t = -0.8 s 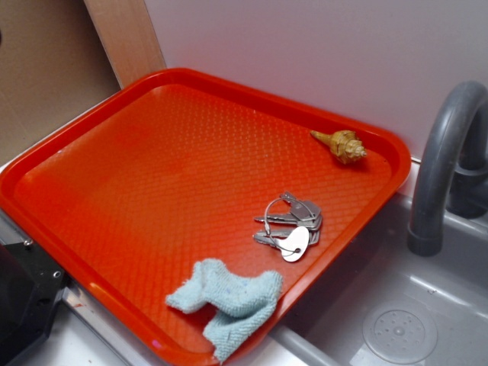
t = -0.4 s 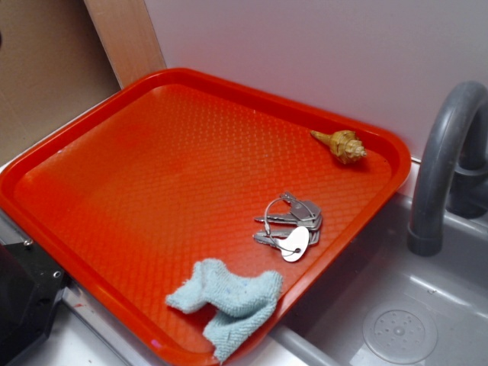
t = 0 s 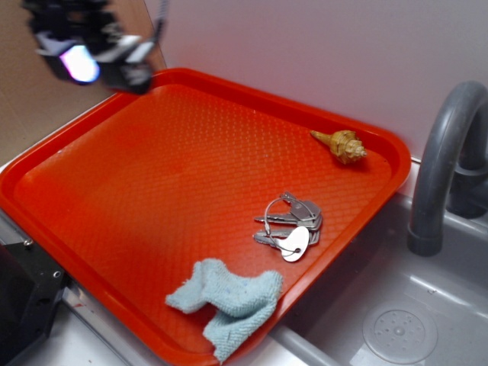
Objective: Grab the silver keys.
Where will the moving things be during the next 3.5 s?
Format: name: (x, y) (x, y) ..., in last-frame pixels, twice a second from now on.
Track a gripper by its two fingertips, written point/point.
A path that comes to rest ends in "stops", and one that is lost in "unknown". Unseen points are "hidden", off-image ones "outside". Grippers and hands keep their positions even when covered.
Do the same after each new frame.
silver keys on a wire ring: (291, 226) (291, 226) (291, 226) (291, 226) (291, 226) (300, 229) (199, 187) (53, 108)
robot's right gripper: (97, 83)/(139, 90) (189, 147)/(237, 145) (205, 199)/(254, 212) (236, 205)/(284, 222) (271, 215)/(316, 228) (294, 221)/(315, 227) (198, 147)/(206, 156) (47, 33)/(50, 46)

